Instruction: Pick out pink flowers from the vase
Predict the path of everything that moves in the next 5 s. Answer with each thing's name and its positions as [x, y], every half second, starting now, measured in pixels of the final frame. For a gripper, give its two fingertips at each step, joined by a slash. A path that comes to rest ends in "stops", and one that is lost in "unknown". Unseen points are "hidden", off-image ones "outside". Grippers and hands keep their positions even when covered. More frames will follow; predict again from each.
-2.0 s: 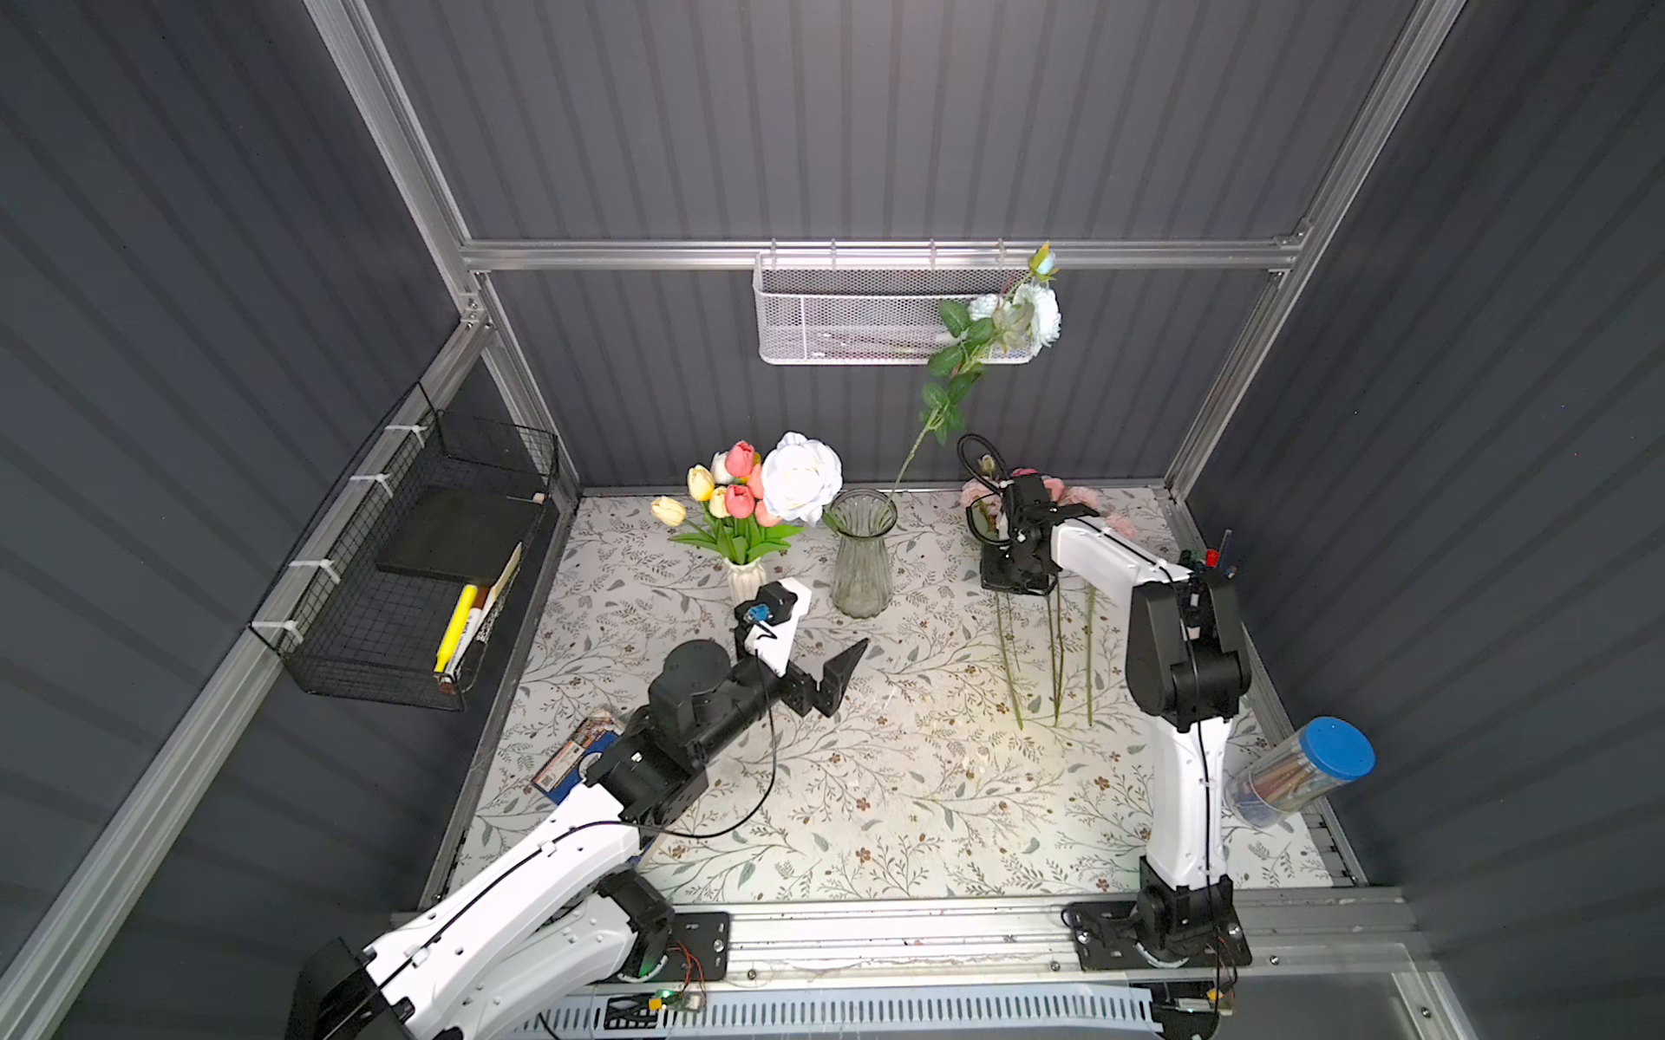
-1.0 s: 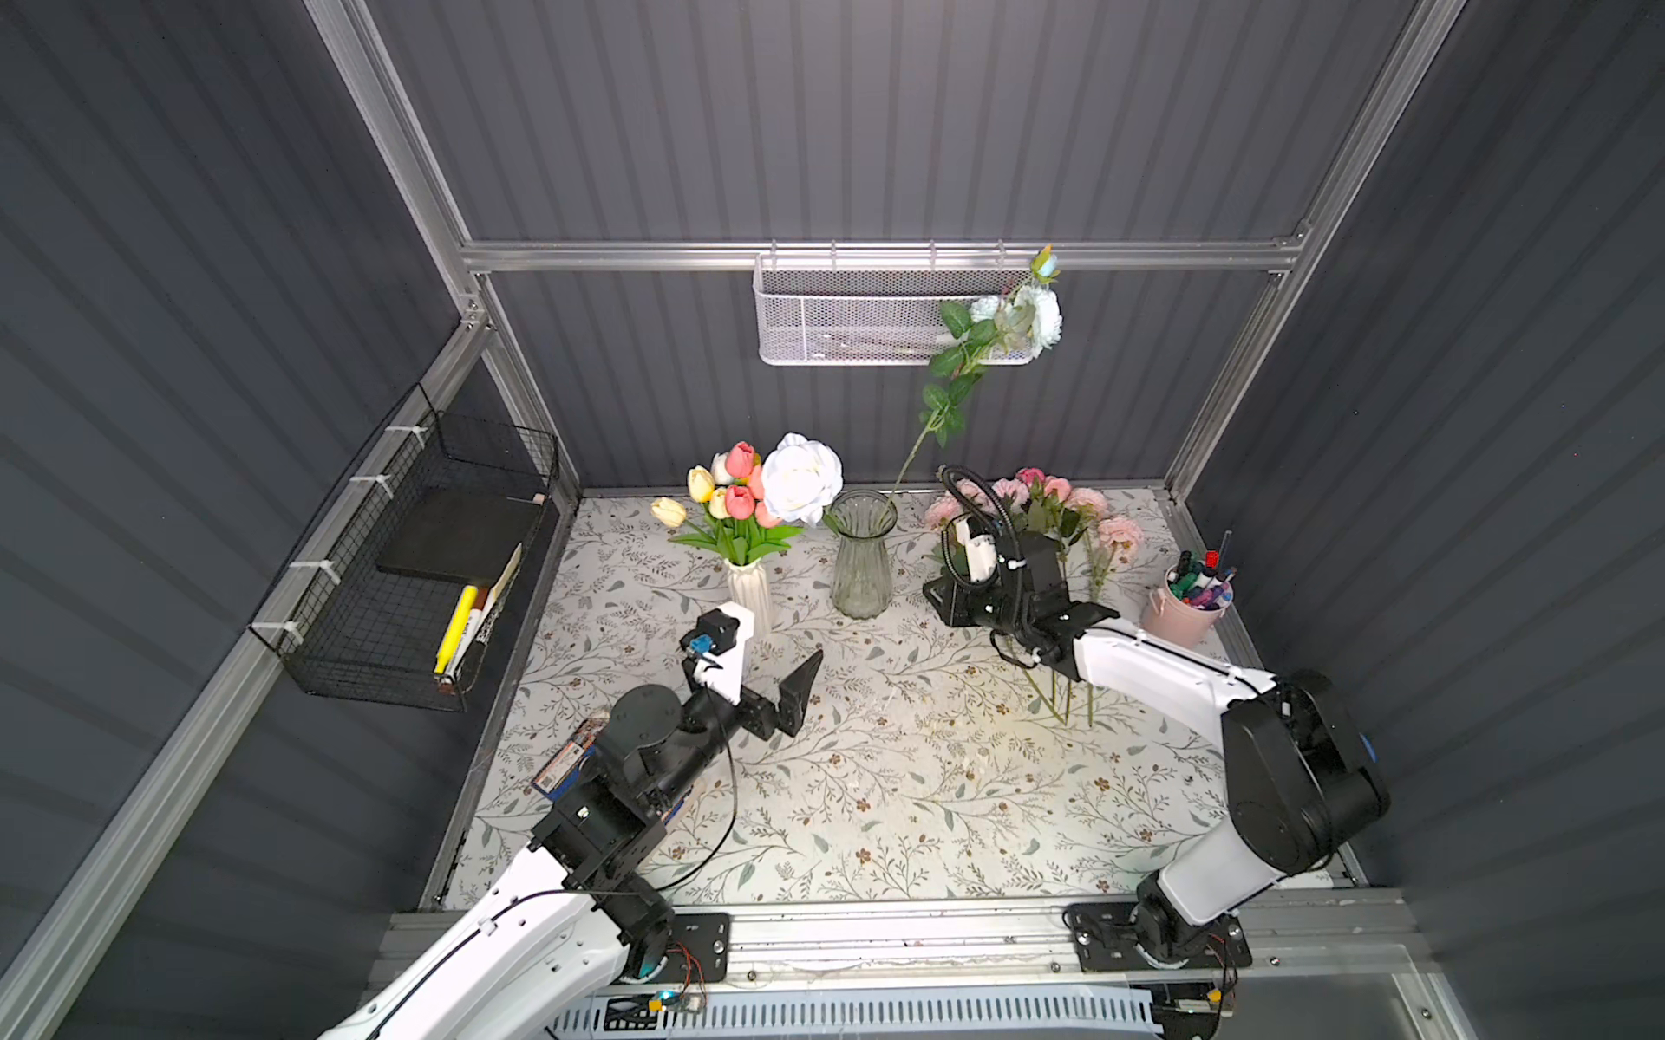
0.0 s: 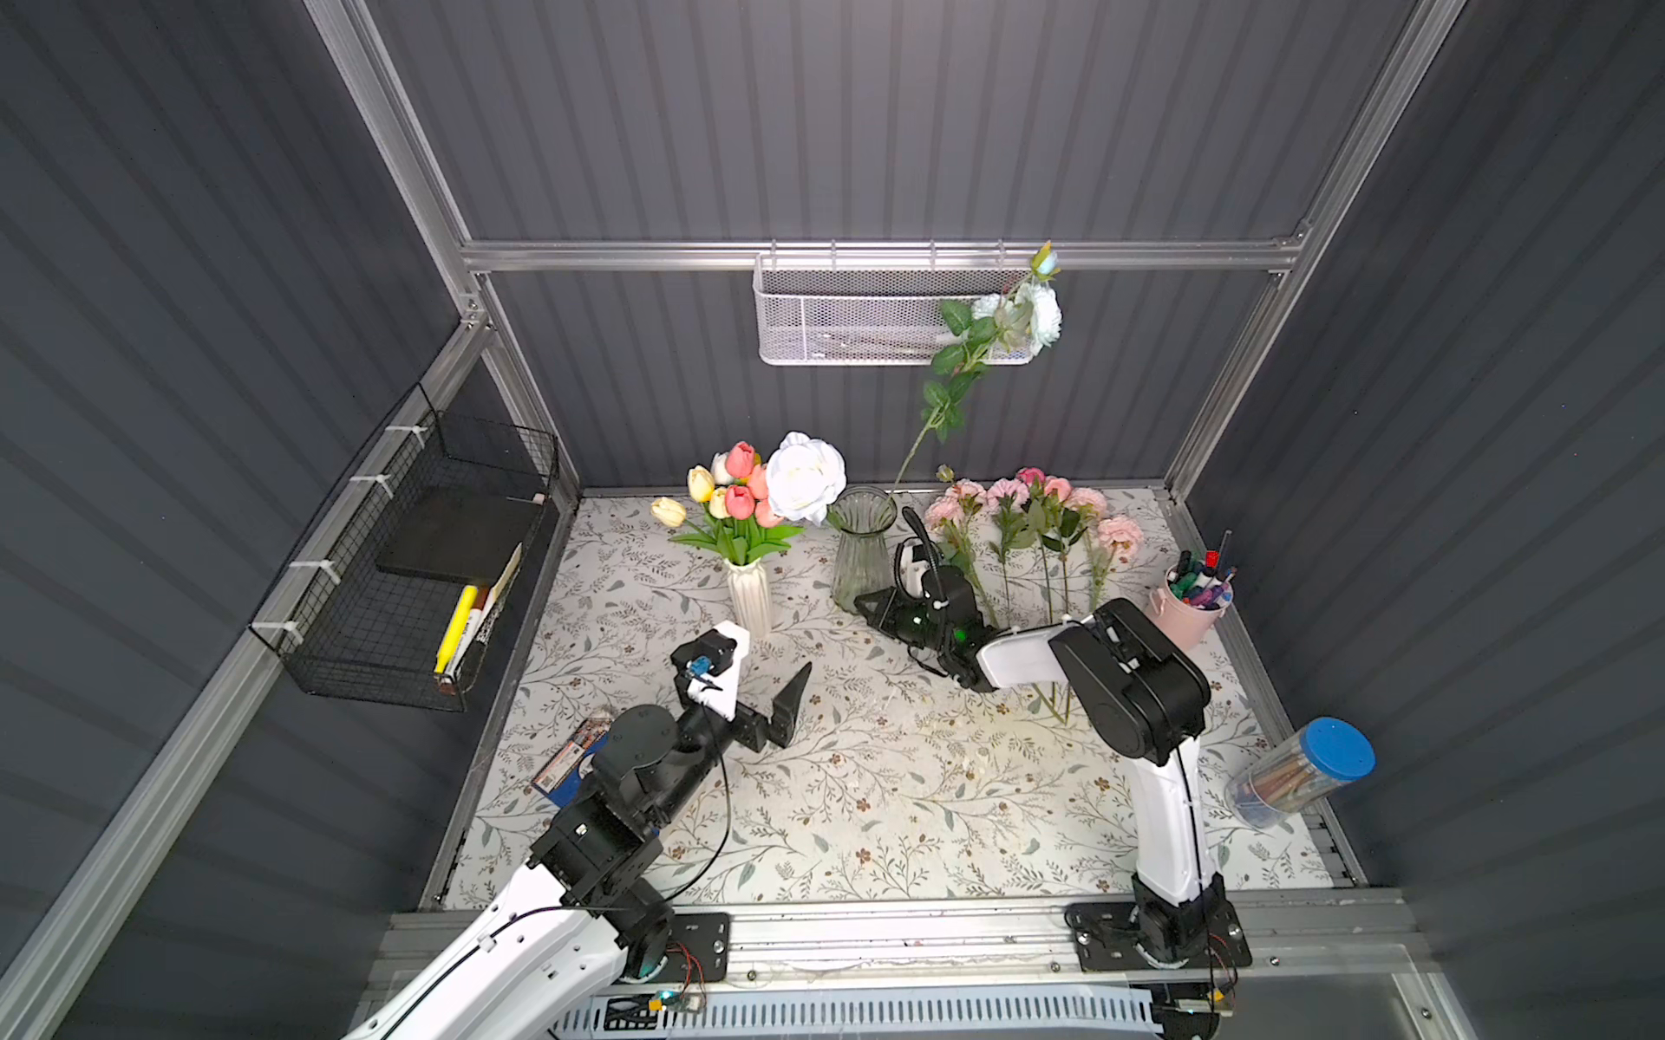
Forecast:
ribbed glass vase: [864, 549] [866, 520] [874, 504] stops
white rose: [812, 486] [814, 445] [803, 416] stops
flat blue box: [583, 762] [583, 762] [583, 762] [588, 767] [600, 777] [614, 785] stops
robot's left gripper: [740, 628]/[807, 664] [739, 626]/[807, 663] [731, 628]/[801, 662] [745, 619]/[813, 652] [716, 615]/[784, 639] [716, 633]/[783, 667] stops
robot's right gripper: [857, 599]/[857, 599] [858, 564]/[858, 564] [867, 560]/[867, 560] [850, 561]/[858, 558] [818, 534]/[829, 523] [787, 530]/[797, 512] [790, 545]/[801, 526] [754, 543]/[766, 526] [752, 521]/[764, 508] stops

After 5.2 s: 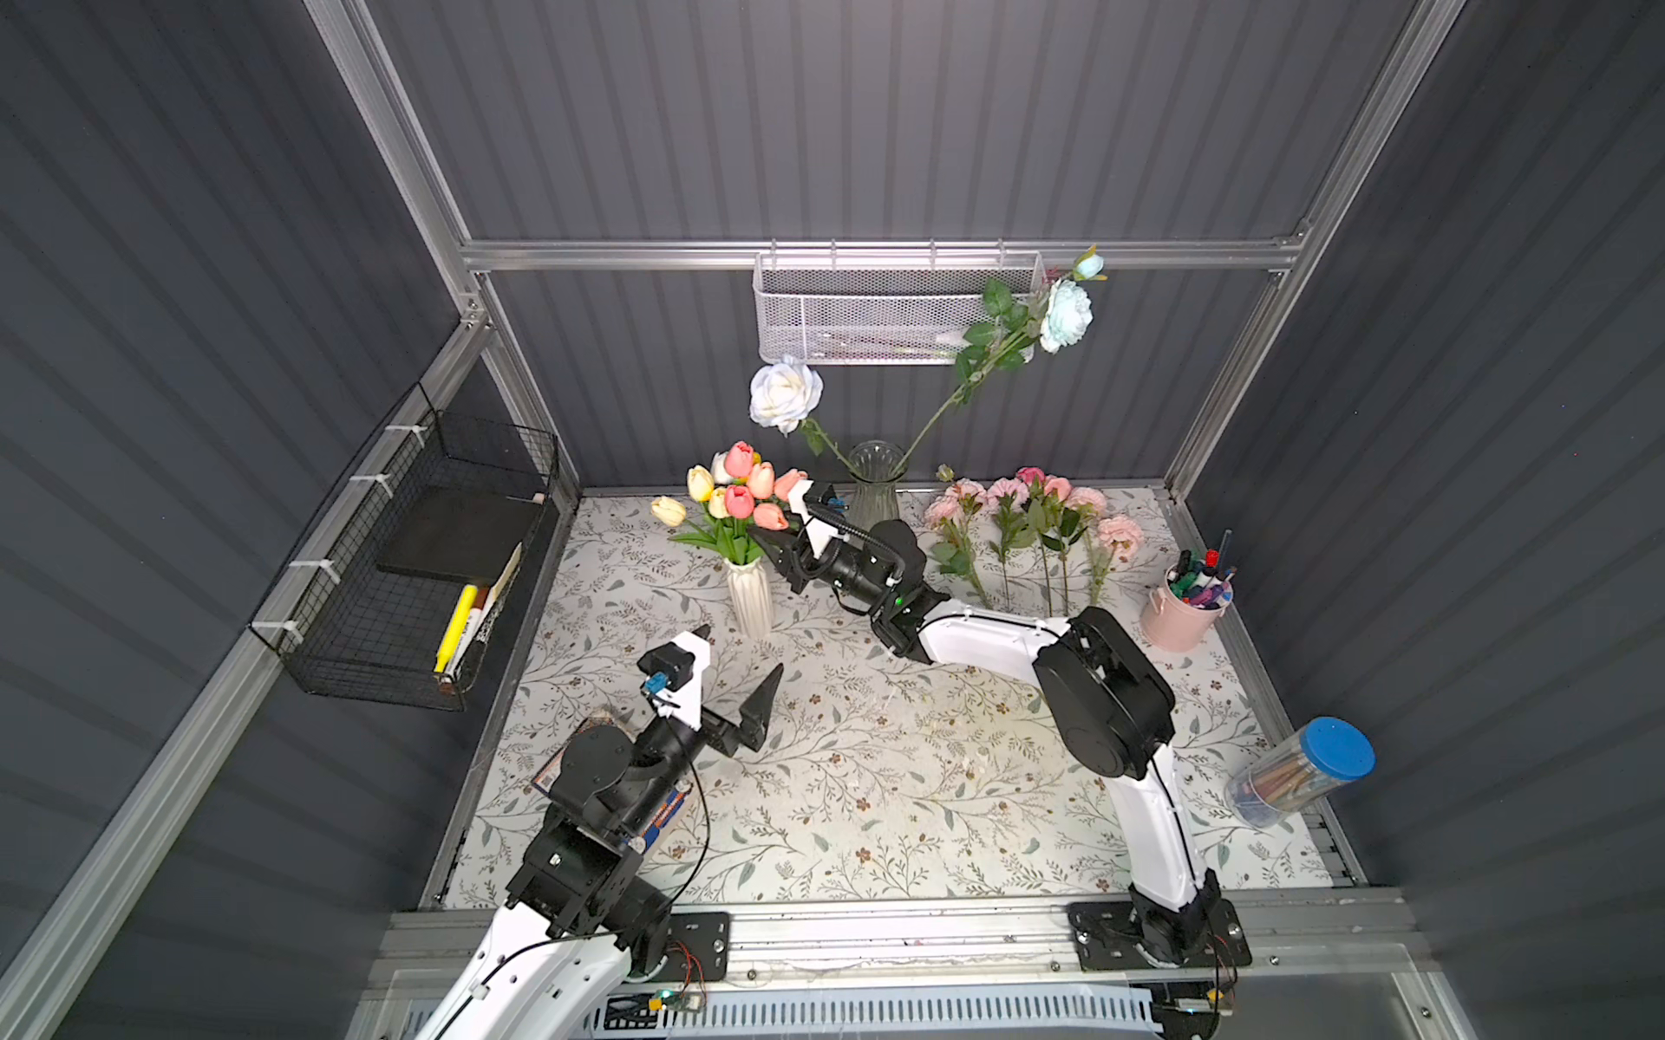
light pink tulip: [760, 549] [760, 549] [760, 549] [760, 547] [760, 540] [760, 536] [758, 531] [763, 516] [786, 489] [821, 461] [916, 518]
robot's right gripper: [748, 529]/[758, 516] [753, 534]/[761, 524] [757, 529]/[763, 522] [755, 525]/[760, 518] [759, 516]/[760, 515] [760, 508]/[765, 501] [760, 504]/[763, 500] [765, 488]/[766, 487] [778, 461]/[779, 460] [827, 427]/[827, 426] [911, 472]/[912, 472]

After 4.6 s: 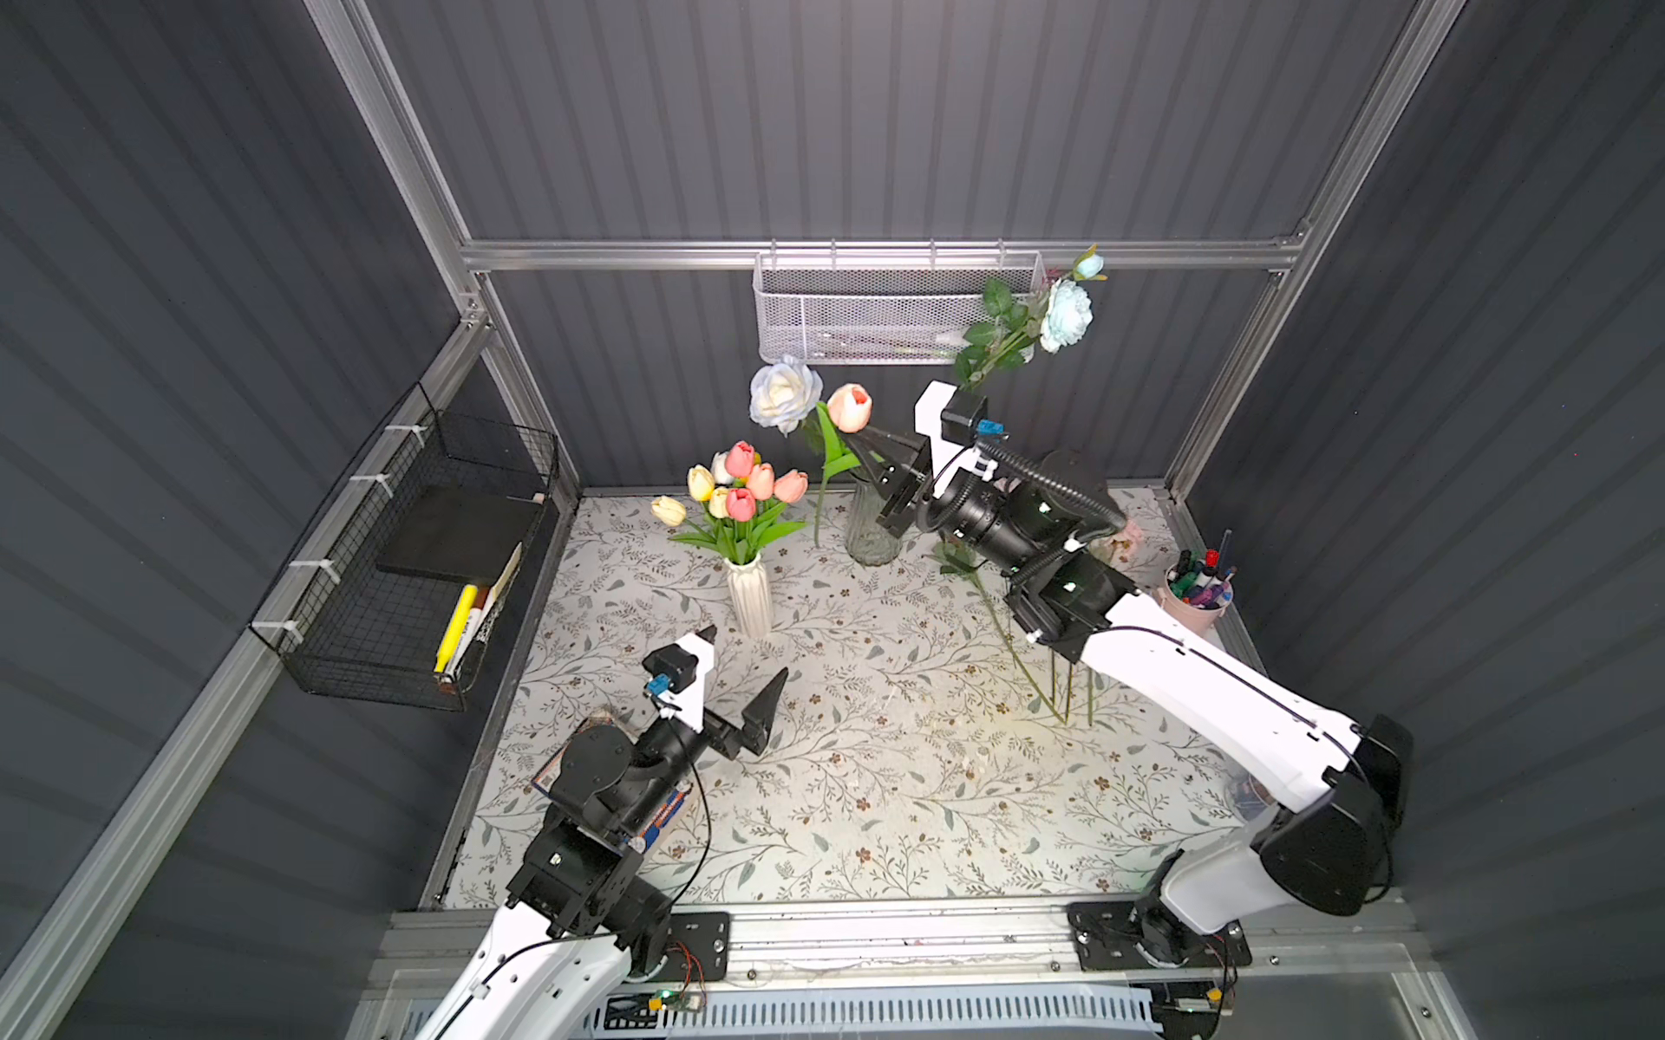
light pink tulip: [835, 458] [937, 533] [937, 633] [920, 665] stops
robot's left gripper: [718, 630]/[785, 670] [722, 631]/[788, 672] [726, 632]/[790, 674] [730, 634]/[794, 675] [731, 634]/[794, 676] [731, 634]/[794, 676] [726, 633]/[790, 674] [678, 630]/[754, 665] stops
robot's right gripper: [841, 424]/[842, 423] [928, 488]/[929, 488] [936, 579]/[936, 579] [915, 604]/[915, 604] [904, 613]/[915, 616] [915, 589]/[935, 593] [861, 563]/[879, 556] [762, 568]/[774, 551] [738, 533]/[751, 516] stops

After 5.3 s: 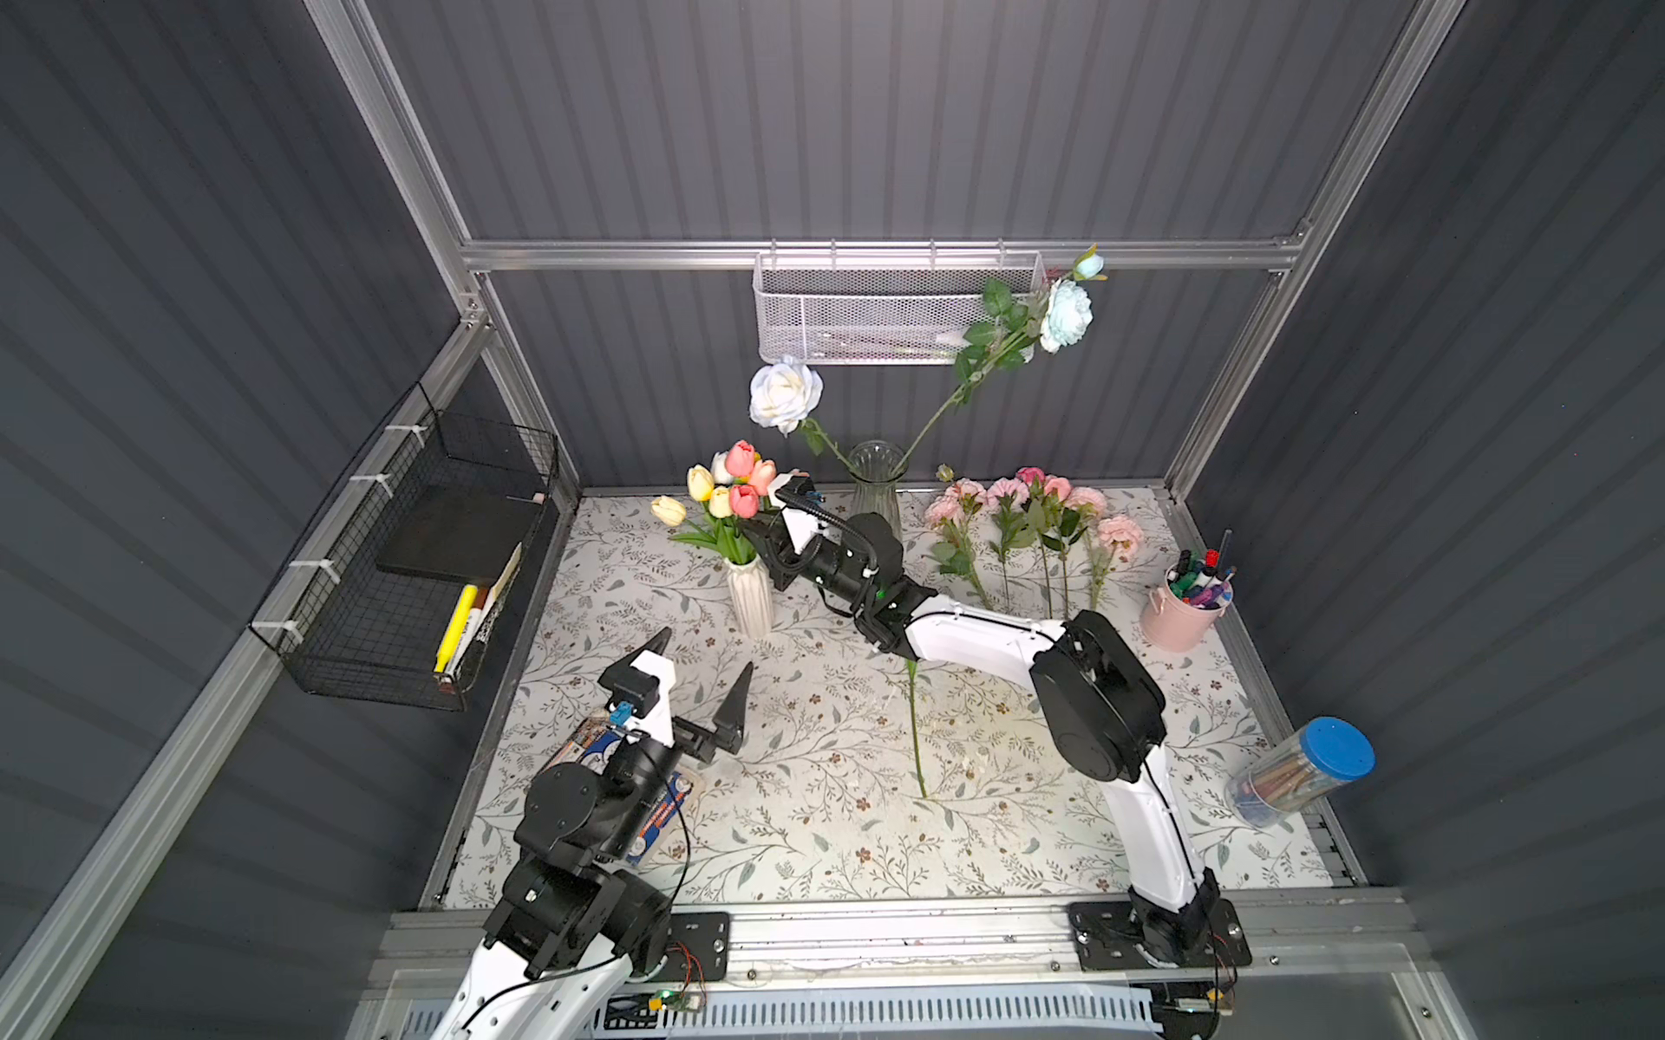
deep pink tulip: [744, 541] [747, 529] [751, 509] [762, 471] [799, 421] [863, 531] [927, 640] [946, 686] stops
robot's left gripper: [672, 632]/[749, 664] [672, 632]/[749, 664] [672, 632]/[749, 664] [679, 632]/[755, 666] [699, 619]/[771, 659] [733, 624]/[796, 670] [743, 631]/[803, 681] [744, 633]/[804, 683] [745, 633]/[805, 684] [738, 635]/[799, 687] [719, 638]/[784, 687]
robot's right gripper: [737, 523]/[744, 516] [739, 502]/[745, 496] [742, 486]/[746, 482] [755, 429]/[756, 428] [797, 385]/[798, 384] [917, 445]/[918, 445] [947, 587]/[948, 587] [942, 625]/[943, 625] [929, 630]/[936, 632] [939, 603]/[961, 607] [856, 556]/[873, 549]

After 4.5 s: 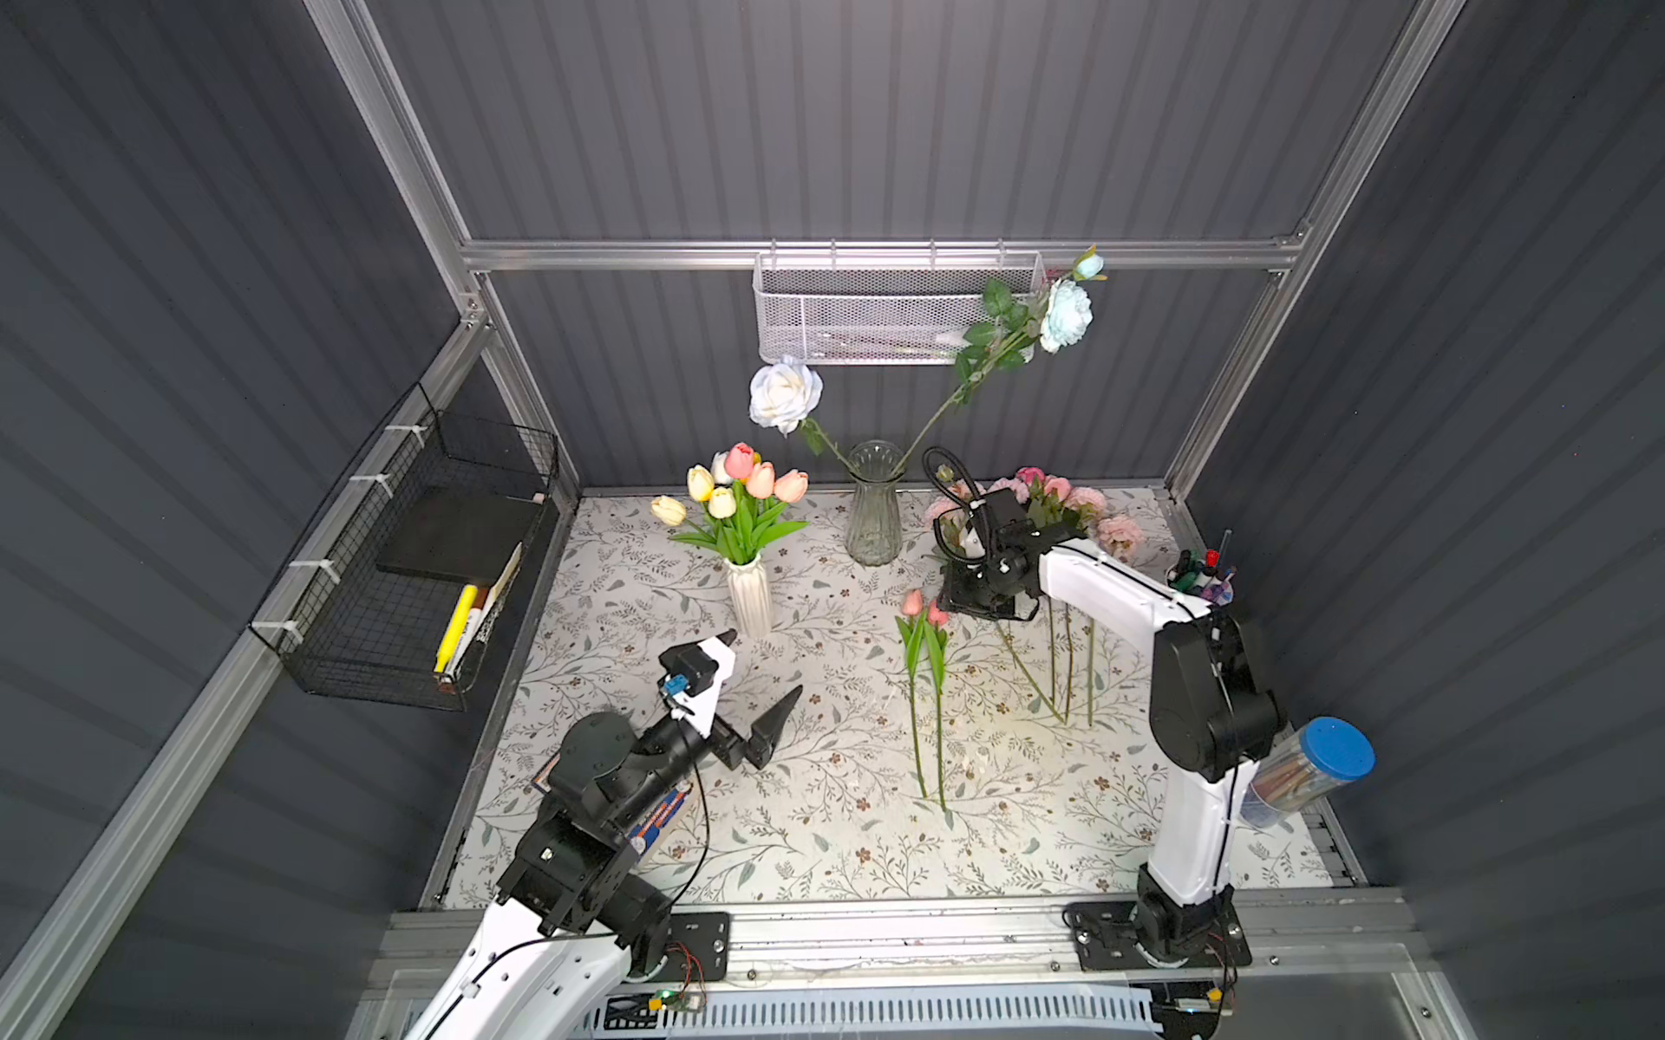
peach pink tulip: [754, 523] [754, 523] [754, 523] [754, 523] [754, 523] [754, 523] [755, 521] [756, 512] [757, 504] [757, 497] [790, 462]
robot's left gripper: [738, 635]/[799, 687] [719, 638]/[784, 688] [709, 629]/[778, 656] [673, 624]/[748, 642] stops
robot's right gripper: [939, 603]/[961, 607] [856, 556]/[873, 549] [761, 525]/[776, 511] [748, 505]/[765, 493] [750, 517]/[766, 507] [744, 500]/[756, 493] [746, 500]/[754, 496] [749, 502]/[750, 501] [751, 489]/[752, 488] [755, 467]/[755, 467] [766, 428]/[767, 428]

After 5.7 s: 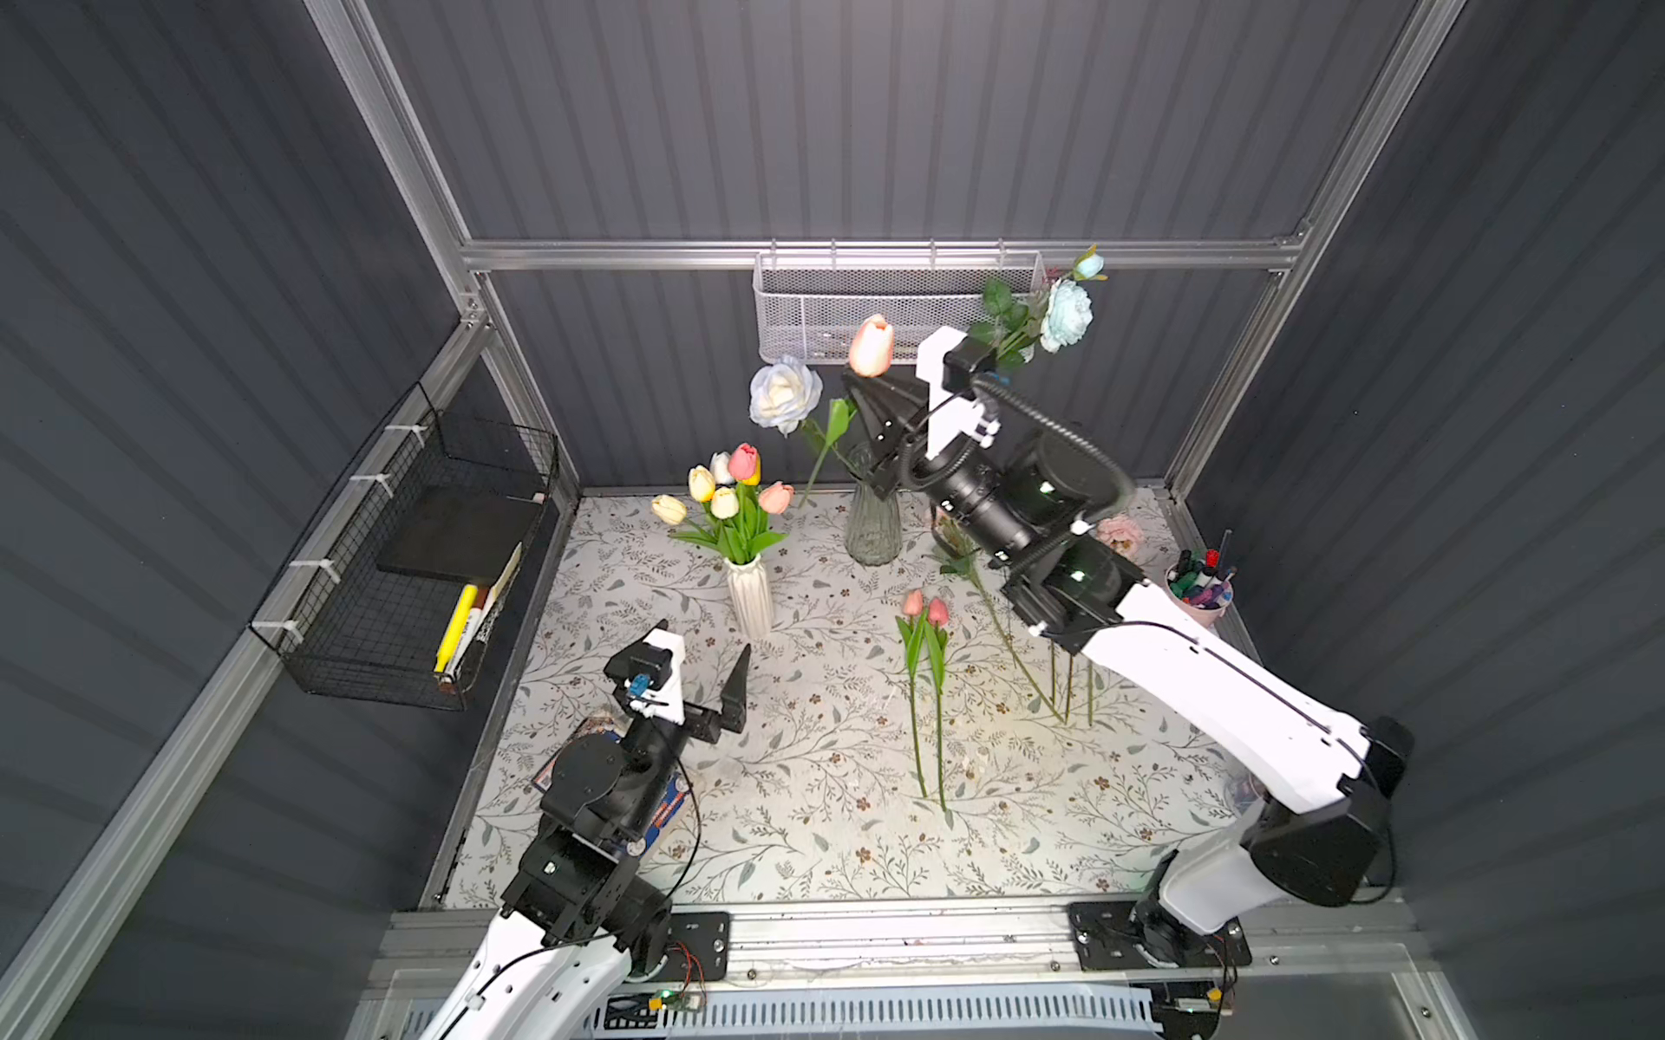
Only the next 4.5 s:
peach pink tulip: [840, 411] [950, 478] [911, 634] [888, 682] stops
robot's left gripper: [670, 623]/[747, 647] [677, 624]/[753, 649] [685, 626]/[759, 652] [687, 626]/[760, 652] [690, 626]/[763, 653] [693, 626]/[765, 654] [728, 579]/[796, 613] [744, 533]/[780, 550] [755, 517]/[782, 538] [761, 516]/[781, 532]
robot's right gripper: [846, 371]/[847, 370] [949, 450]/[950, 450] [902, 598]/[902, 598] [883, 632]/[884, 632] [884, 633]/[887, 633] [880, 626]/[899, 628] [906, 567]/[931, 565] [921, 592]/[942, 583] [923, 608]/[943, 598] [922, 608]/[942, 598]

